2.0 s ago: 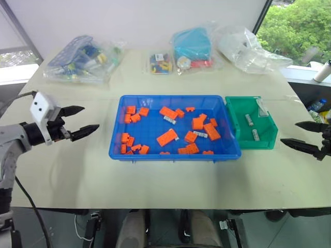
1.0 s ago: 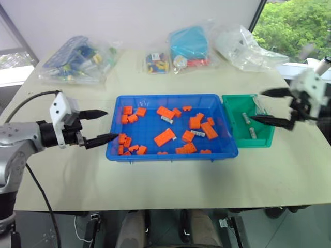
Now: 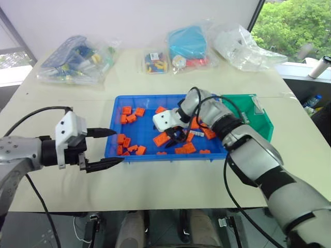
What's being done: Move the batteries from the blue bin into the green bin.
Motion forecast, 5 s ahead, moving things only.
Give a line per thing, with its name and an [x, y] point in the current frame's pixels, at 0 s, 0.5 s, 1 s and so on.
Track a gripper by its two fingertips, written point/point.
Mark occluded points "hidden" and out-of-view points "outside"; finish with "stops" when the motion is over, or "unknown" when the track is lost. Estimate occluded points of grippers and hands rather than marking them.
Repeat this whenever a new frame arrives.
white battery: hidden hidden [177, 130] [177, 130] [177, 130] [177, 130] [177, 130] [176, 130] [189, 119] [209, 103] hidden
large orange brick: [163, 137] [147, 138] [136, 138] stops
small orange brick: [188, 136] [188, 136] [188, 136] [188, 136] [187, 136] [193, 138] [197, 141] stops
left gripper: [117, 133]/[125, 159] [119, 129]/[126, 155] [120, 127]/[127, 153] [131, 126]/[136, 152] [135, 124]/[139, 149] [136, 124]/[141, 149] [138, 124]/[142, 149] [136, 126]/[140, 151] [136, 127]/[140, 151] [138, 125]/[142, 150] [139, 123]/[144, 148]
right gripper: [154, 129]/[164, 148] [138, 126]/[142, 143] [133, 118]/[129, 134] [170, 118]/[167, 130] [175, 127]/[175, 133] [183, 127]/[178, 136] [190, 126]/[180, 141] [175, 121]/[170, 133] [187, 116]/[185, 122] [203, 102]/[198, 107] [188, 104]/[180, 113]

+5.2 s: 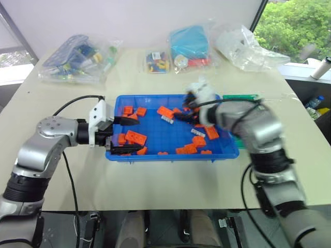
white battery: [167, 120] [166, 120] [186, 112] [225, 109] [236, 131] hidden hidden hidden hidden [238, 131] [239, 130]
white battery: [198, 133] hidden hidden [199, 133] [198, 133] [198, 133] [198, 133] [197, 132] [215, 128] [253, 124] [254, 133]
small orange brick: [198, 142] [198, 142] [200, 142] [200, 142] [198, 142] [199, 142] [199, 143] [201, 145] stops
left gripper: [140, 122]/[144, 147] [132, 123]/[138, 148] [133, 122]/[139, 147] [139, 120]/[143, 145] [142, 119]/[146, 143] [139, 120]/[144, 145] [135, 122]/[142, 146] [136, 118]/[143, 142] [136, 117]/[143, 141] [134, 116]/[140, 141] [124, 107]/[129, 131]
right gripper: [183, 105]/[173, 115] [166, 116]/[163, 126] [186, 108]/[184, 114] [232, 97]/[224, 105] [247, 100]/[232, 110] [225, 113]/[213, 124] [203, 126]/[193, 138] [196, 127]/[190, 135] [214, 118]/[208, 126] [262, 103]/[251, 114] [296, 117]/[288, 131]

